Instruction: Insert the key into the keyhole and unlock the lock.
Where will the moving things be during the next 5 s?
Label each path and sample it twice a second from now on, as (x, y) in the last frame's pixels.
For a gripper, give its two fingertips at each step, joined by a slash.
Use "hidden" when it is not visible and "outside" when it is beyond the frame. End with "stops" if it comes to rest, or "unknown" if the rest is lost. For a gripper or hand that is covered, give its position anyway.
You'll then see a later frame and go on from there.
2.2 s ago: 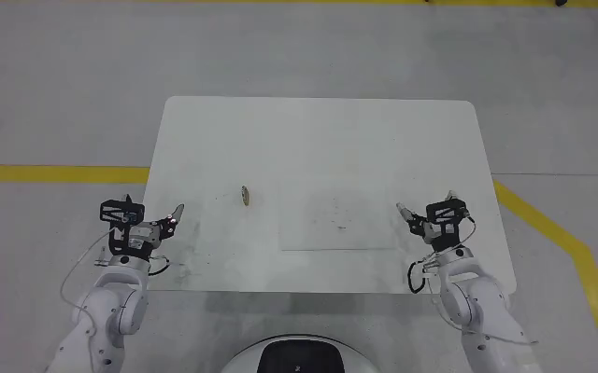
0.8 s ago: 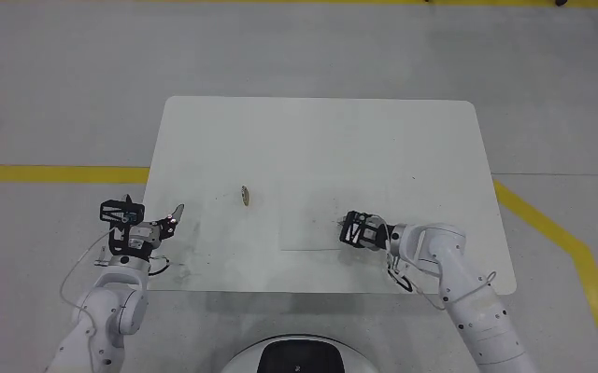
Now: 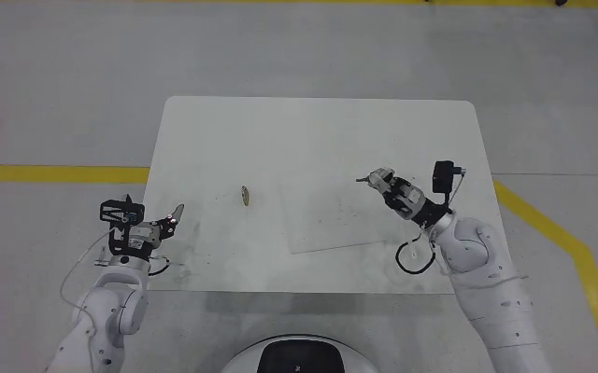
small silver key: (364, 180) (374, 172) (365, 174) (360, 174) (352, 173) (344, 177) (336, 184) (334, 188) (335, 191) (335, 199) (335, 199)
robot's left gripper: (125, 197)/(187, 206) (119, 194)/(183, 204) (163, 146)/(208, 161) (208, 135)/(250, 156) (297, 162)/(289, 144) (312, 181)/(322, 178) (329, 183)/(335, 182) (335, 188)/(335, 188) (330, 183)/(330, 183) (335, 197)/(335, 198) (336, 200)/(337, 200)
robot's right gripper: (369, 175)/(369, 175) (382, 166)/(382, 166) (371, 168)/(371, 168) (371, 168)/(371, 168) (365, 164)/(365, 164) (352, 172)/(352, 172) (341, 179)/(341, 179) (337, 183)/(337, 183) (338, 190)/(338, 190) (341, 197)/(339, 195) (337, 200)/(336, 199)

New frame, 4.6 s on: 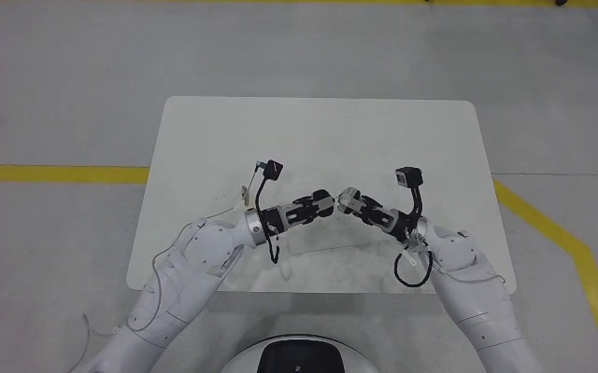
small silver key: (335, 200) (335, 199) (342, 193) (369, 172) (382, 163) (382, 163) (382, 163) (382, 163) (382, 163) (380, 162) (370, 157)
brass padlock: (245, 196) (245, 196) (245, 196) (245, 196) (245, 196) (245, 196) (245, 196) (246, 196) (252, 177) (264, 153) (294, 164)
robot's left gripper: (335, 199)/(335, 199) (336, 200)/(337, 200) (325, 194)/(336, 195) (245, 167)/(267, 174) (218, 212)/(259, 219) (222, 194)/(261, 198) (237, 188)/(257, 190) (245, 190)/(247, 191) (251, 176)/(251, 176) (259, 153)/(259, 152) (297, 160)/(297, 159)
robot's right gripper: (341, 198)/(339, 196) (336, 200)/(336, 200) (339, 198)/(339, 198) (386, 166)/(385, 166) stops

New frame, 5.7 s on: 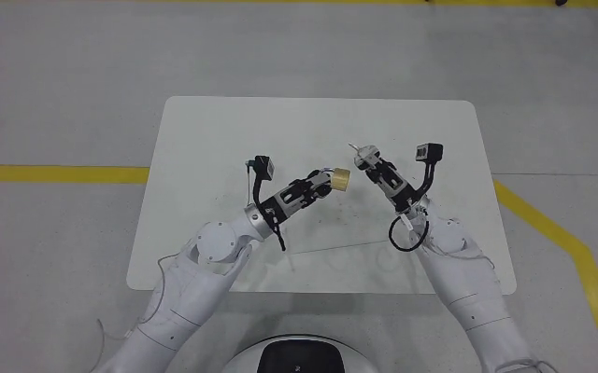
small silver key: (356, 149) (336, 157) (326, 173) (358, 155) (377, 153) (397, 152) (395, 153) (394, 167) (374, 170) (367, 165) (359, 166)
brass padlock: (336, 178) (331, 179) (321, 185) (306, 164) (315, 159) (324, 155) (334, 149) (349, 153) (353, 149) (349, 140) (352, 142)
robot's left gripper: (329, 174)/(329, 174) (324, 175)/(324, 175) (325, 174)/(325, 174) (305, 158)/(305, 157) (325, 150)/(325, 149) (325, 150)/(324, 149) (333, 143)/(333, 142) (356, 146)/(355, 145) (359, 140)/(359, 140) (355, 127)/(354, 127) (357, 130)/(357, 129)
robot's right gripper: (360, 149)/(360, 149) (342, 157)/(342, 157) (331, 172)/(331, 172) (364, 157)/(364, 156) (401, 155)/(401, 155) (402, 155)/(402, 155) (402, 153)/(402, 153) (399, 171)/(400, 171) (378, 171)/(378, 170) (371, 167)/(371, 167) (362, 169)/(362, 169)

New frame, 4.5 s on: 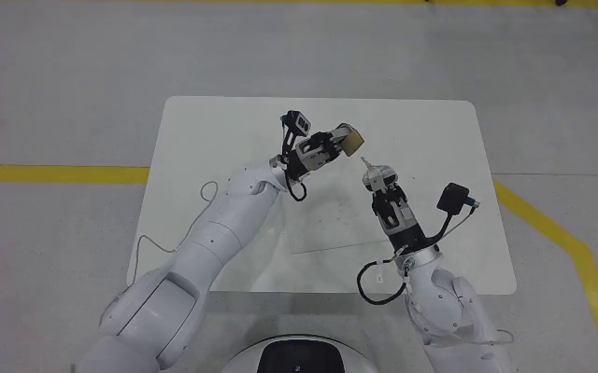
small silver key: (367, 165) (359, 166) (364, 164) (362, 164) (360, 164) (358, 165) (356, 168) (354, 171) (352, 173) stops
brass padlock: (349, 140) (352, 142) (353, 146) (352, 146) (351, 146) (349, 146) (346, 146) (342, 146) (343, 152) (344, 157) (342, 159)
robot's left gripper: (355, 127)/(354, 127) (357, 130)/(357, 129) (360, 134)/(360, 133) (357, 132)/(357, 132) (358, 133)/(358, 133) (356, 131)/(356, 130) (353, 140)/(353, 139) (352, 137)/(352, 136) (350, 143)/(350, 142) (351, 148)/(350, 147) (349, 150)/(348, 149)
robot's right gripper: (371, 167)/(371, 167) (362, 169)/(362, 169) (367, 166)/(367, 166) (364, 167)/(364, 167) (361, 166)/(362, 166) (355, 167)/(355, 167) (357, 171)/(358, 171) (348, 176)/(348, 176) stops

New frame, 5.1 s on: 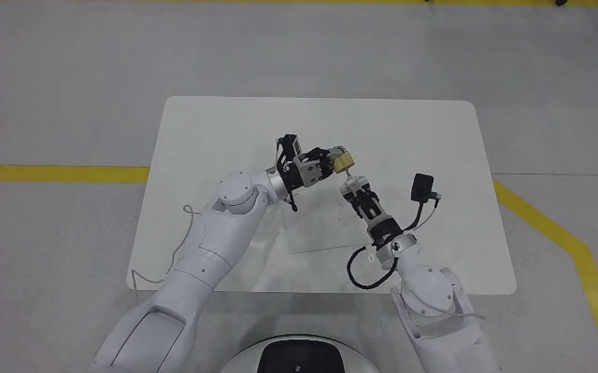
small silver key: (349, 176) (347, 177) (346, 177) (345, 174) (344, 171) (342, 171) (339, 172) (332, 167) (324, 158) (314, 149) (330, 155)
brass padlock: (342, 159) (341, 161) (342, 161) (342, 160) (341, 159) (339, 160) (335, 160) (328, 155) (318, 148) (307, 143) (323, 150)
robot's left gripper: (348, 151)/(348, 150) (348, 152)/(347, 151) (348, 153)/(348, 152) (349, 153)/(349, 152) (348, 151)/(348, 150) (347, 152)/(347, 152) (338, 147)/(338, 146) (336, 149)/(336, 148) (322, 135)/(322, 134) (313, 134)/(313, 134) (330, 141)/(329, 141)
robot's right gripper: (348, 177)/(348, 177) (347, 178)/(347, 178) (345, 178)/(345, 178) (343, 175)/(343, 175) (341, 170)/(341, 170) (338, 164)/(345, 177) (342, 171)/(346, 178) (334, 174)/(334, 174) (333, 165)/(340, 180) (368, 144)/(350, 161) (338, 151)/(337, 151)

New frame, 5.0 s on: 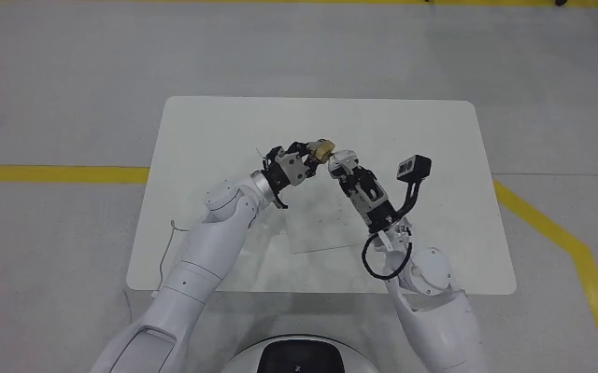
small silver key: (330, 155) (325, 153) (320, 150) (316, 148) (317, 151) (318, 150) (320, 152) (320, 152) (320, 152) (310, 157) (292, 165)
brass padlock: (323, 150) (318, 146) (313, 143) (307, 139) (309, 140) (310, 138) (313, 141) (313, 139) (311, 140) (303, 144) (296, 148)
robot's left gripper: (330, 141)/(329, 141) (334, 142)/(333, 141) (316, 127)/(316, 126) (311, 127)/(311, 126) (312, 128)/(312, 128) (313, 125)/(312, 124) (316, 128)/(316, 127) (318, 126)/(317, 126) (314, 126)/(314, 126) (307, 126)/(306, 126) (303, 127)/(303, 127)
robot's right gripper: (338, 151)/(337, 151) (332, 150)/(332, 150) (351, 146)/(350, 146) (361, 138)/(333, 170) (330, 152)/(321, 166) (331, 149)/(321, 164) (324, 148)/(320, 155) (320, 152)/(320, 152) (324, 152)/(323, 153) (327, 153)/(327, 153) (347, 137)/(317, 172)

